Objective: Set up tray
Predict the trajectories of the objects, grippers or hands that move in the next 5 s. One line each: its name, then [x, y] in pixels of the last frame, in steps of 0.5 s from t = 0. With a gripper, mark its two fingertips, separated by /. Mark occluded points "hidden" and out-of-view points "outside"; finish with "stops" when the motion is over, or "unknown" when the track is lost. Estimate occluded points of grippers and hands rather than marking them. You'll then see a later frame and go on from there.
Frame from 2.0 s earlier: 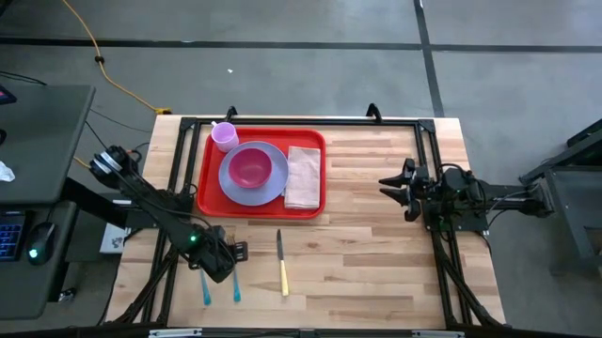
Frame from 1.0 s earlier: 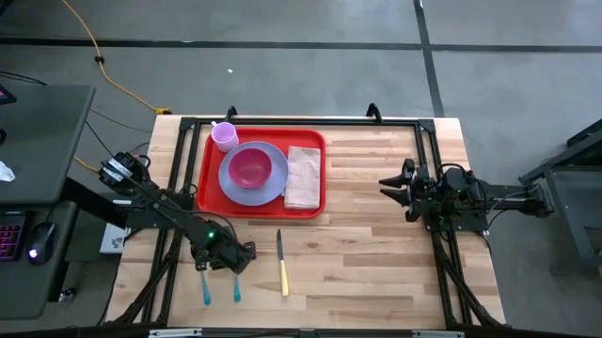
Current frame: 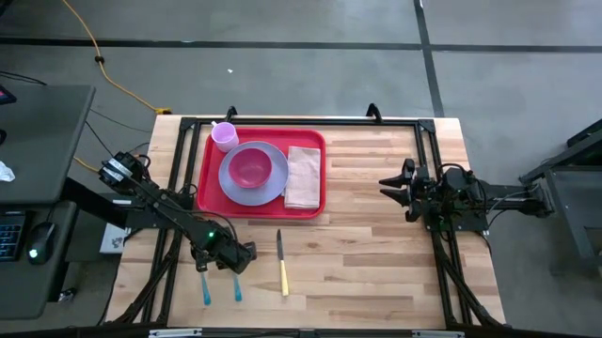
fork with teal handle: [234, 269] [240, 264] [248, 264] [259, 247] [274, 217] [294, 194] [310, 183] [312, 173] [308, 174] [305, 173] [302, 177]
robot's left gripper: [235, 264]/[235, 264] [240, 260]/[240, 260] [248, 261]/[248, 261] [259, 241]/[259, 241] [274, 209]/[274, 209] [295, 186]/[295, 186] [312, 173]/[312, 173] [312, 164]/[312, 164] [307, 167]/[307, 167] [305, 167]/[305, 167] [304, 172]/[304, 172]

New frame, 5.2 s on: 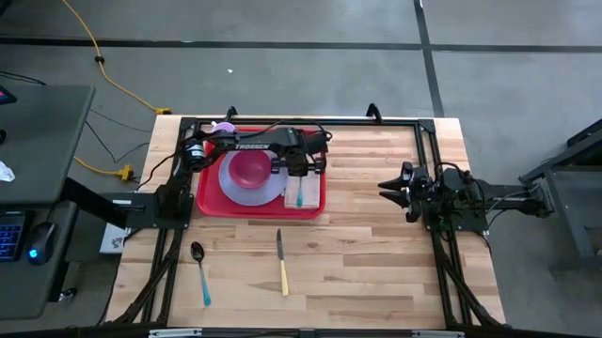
robot's left gripper: [301, 174]/[301, 174] [303, 173]/[303, 173] [305, 175]/[306, 175] [305, 177]/[307, 177] [305, 176]/[307, 176] [305, 178]/[307, 178] [303, 178]/[304, 178] [301, 178]/[306, 178] [300, 178]/[307, 177] [307, 168]/[314, 168] [288, 176]/[295, 178]

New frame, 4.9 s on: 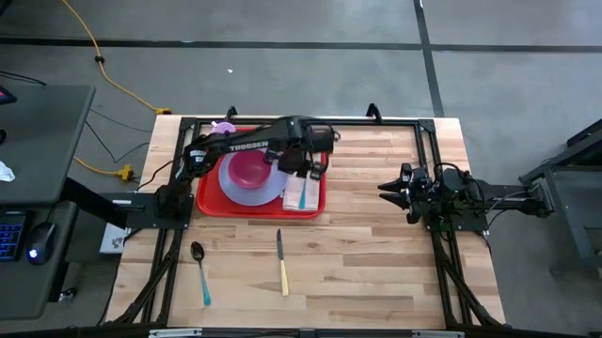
robot's left gripper: [291, 172]/[298, 174] [289, 197]/[296, 200] [285, 222]/[294, 224] [258, 249]/[266, 249] [213, 257]/[222, 256] [204, 269]/[212, 268] [198, 274]/[206, 273] [195, 270]/[203, 269] [198, 268]/[206, 267] stops

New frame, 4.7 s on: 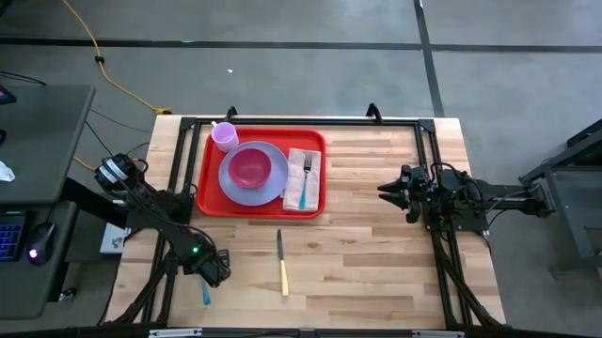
spoon with teal handle: [201, 273] [201, 273] [201, 273] [201, 273] [201, 273] [201, 273] [202, 273] [202, 273] [204, 273] [216, 268] [230, 262]
robot's left gripper: [200, 266]/[208, 265] [198, 266]/[206, 265] [197, 266]/[205, 265] [197, 266]/[205, 265] [197, 266]/[205, 265] [197, 266]/[205, 265] [200, 266]/[208, 265] [207, 266]/[207, 266] [209, 266]/[209, 266] [220, 262]/[220, 262] [234, 257]/[234, 257]

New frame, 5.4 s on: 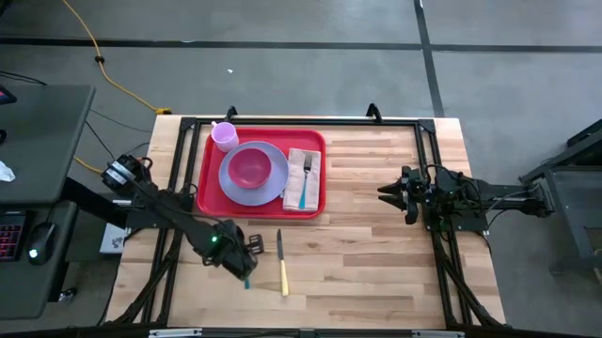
spoon with teal handle: [242, 256] [264, 232] [286, 208] [301, 186] [303, 176] stops
robot's left gripper: [243, 252]/[243, 252] [266, 229]/[266, 229] [287, 202]/[287, 202] [304, 180]/[304, 180] [300, 165]/[300, 165] [301, 171]/[301, 171] [300, 168]/[300, 168] [299, 169]/[299, 169] [297, 171]/[298, 171] stops

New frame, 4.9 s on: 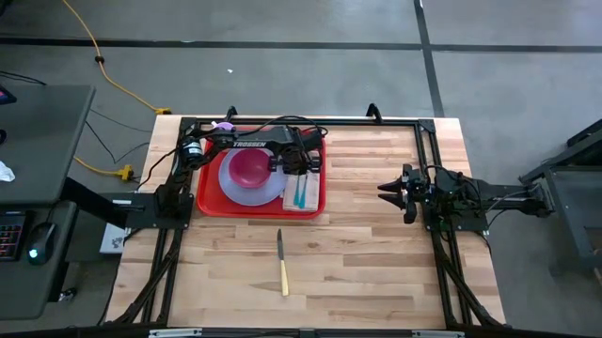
robot's left gripper: [297, 174]/[301, 174] [296, 174]/[302, 175] [299, 164]/[305, 164] [291, 167]/[297, 169] [285, 180]/[291, 184] [282, 189]/[289, 193] [281, 198]/[287, 202] [254, 186]/[260, 190] [239, 190]/[244, 194] [225, 200]/[229, 204] [218, 209]/[220, 214]
robot's right gripper: [378, 195]/[378, 189] [378, 196]/[378, 190] [378, 196]/[378, 190] [378, 196]/[378, 190] [378, 195]/[378, 190] [378, 196]/[376, 191] [367, 209]/[365, 204] [365, 207]/[363, 202] [353, 204]/[353, 197] [325, 218]/[326, 211] [305, 246]/[306, 240]

